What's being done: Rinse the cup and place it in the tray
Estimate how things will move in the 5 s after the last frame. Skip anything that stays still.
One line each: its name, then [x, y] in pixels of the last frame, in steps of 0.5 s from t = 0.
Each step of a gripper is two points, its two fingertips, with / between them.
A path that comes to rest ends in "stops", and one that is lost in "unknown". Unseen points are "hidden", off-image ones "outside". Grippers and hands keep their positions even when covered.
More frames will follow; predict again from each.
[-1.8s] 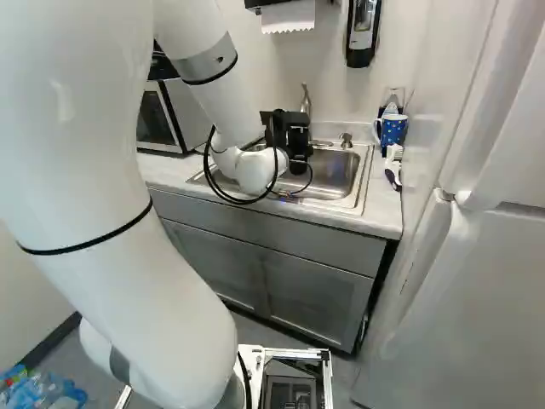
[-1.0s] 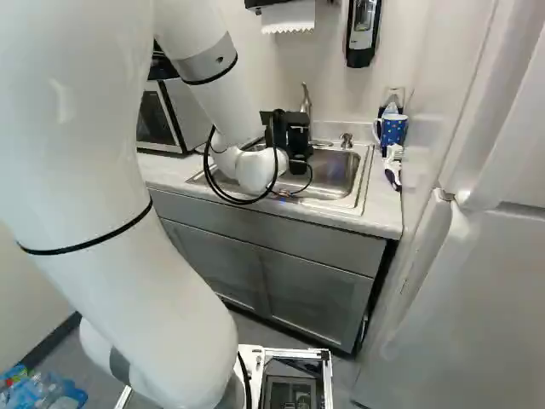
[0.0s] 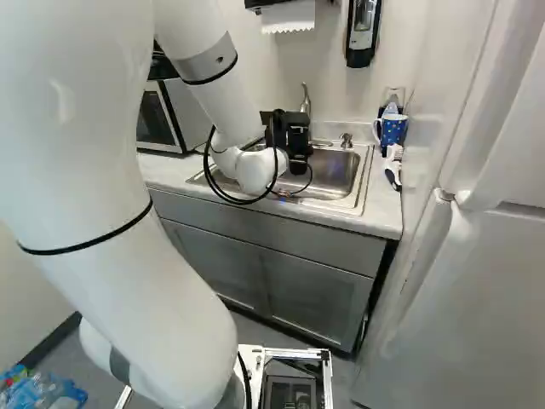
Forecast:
dark blue cup: [298, 153] [298, 153] [298, 153] [298, 153] [298, 153] [298, 153] [298, 153] [297, 153] [287, 153] [274, 150] [261, 143]
black robot gripper: [288, 148]/[310, 149] [288, 148]/[310, 149] [288, 148]/[310, 149] [288, 148]/[310, 149] [288, 148]/[310, 149] [288, 148]/[310, 149] [288, 148]/[310, 149] [287, 148]/[309, 149] [277, 147]/[299, 148] [264, 144]/[286, 145] [251, 137]/[273, 138]

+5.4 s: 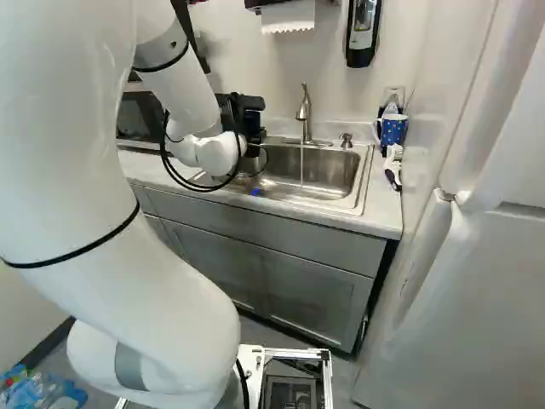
black robot gripper: [240, 130]/[261, 132] [238, 124]/[258, 129] [239, 122]/[257, 131] [241, 121]/[256, 134] [244, 119]/[254, 136] [247, 118]/[251, 138] [250, 118]/[249, 138] [252, 119]/[247, 138] stops

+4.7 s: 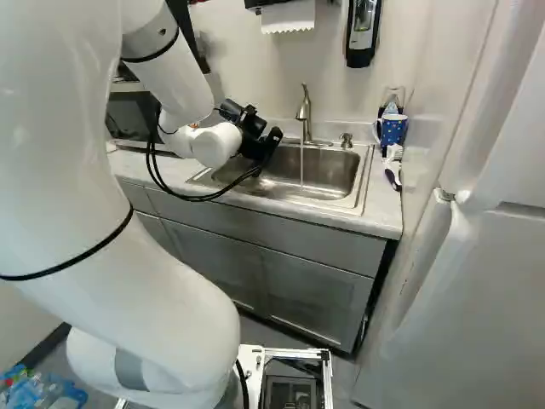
black robot gripper: [255, 121]/[244, 137] [255, 121]/[244, 137] [255, 121]/[244, 137] [251, 118]/[247, 138] [249, 118]/[250, 138] [246, 119]/[252, 137] [244, 120]/[254, 135] [241, 120]/[256, 134] [239, 122]/[257, 131] [237, 124]/[258, 128] [237, 126]/[259, 124]

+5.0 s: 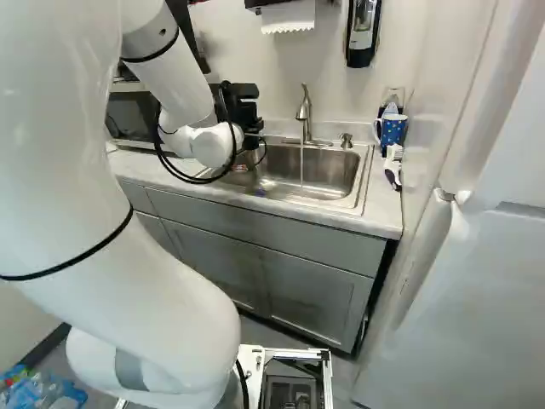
dark blue cup: [248, 130] [247, 128] [239, 126] [231, 124] [226, 125] [225, 127] stops
black robot gripper: [237, 126]/[259, 124] [236, 125]/[257, 123] [228, 123]/[250, 120] [220, 121]/[242, 119] [216, 123]/[237, 121] [215, 127]/[235, 124] [215, 130]/[236, 127] [210, 132]/[241, 129] [207, 128]/[244, 125] [205, 120]/[243, 117] [204, 111]/[242, 108]

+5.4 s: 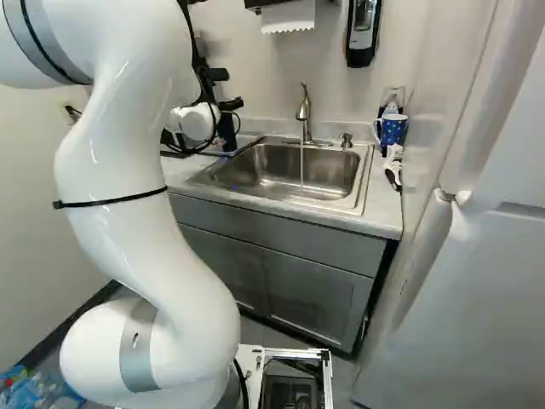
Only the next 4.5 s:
black robot gripper: [204, 104]/[242, 101] [209, 98]/[247, 96] [214, 93]/[252, 91] [220, 87]/[258, 85] [231, 77]/[269, 76] [243, 69]/[279, 69] [261, 72]/[288, 72] [279, 74]/[297, 74] [294, 76]/[305, 77] [301, 77]/[307, 77]

